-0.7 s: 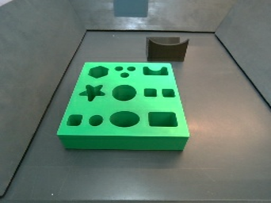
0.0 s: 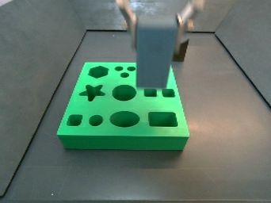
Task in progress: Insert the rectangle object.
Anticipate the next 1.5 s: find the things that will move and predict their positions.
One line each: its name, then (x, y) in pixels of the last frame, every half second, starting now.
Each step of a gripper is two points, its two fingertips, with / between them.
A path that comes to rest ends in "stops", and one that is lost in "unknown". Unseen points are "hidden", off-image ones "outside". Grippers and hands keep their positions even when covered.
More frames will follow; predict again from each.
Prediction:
blue rectangular block: (155, 52) (174, 91) (169, 97) (165, 101)
robot gripper: (134, 48)/(176, 52) (156, 89)/(196, 91) (150, 94)/(188, 97) (147, 98)/(184, 100)

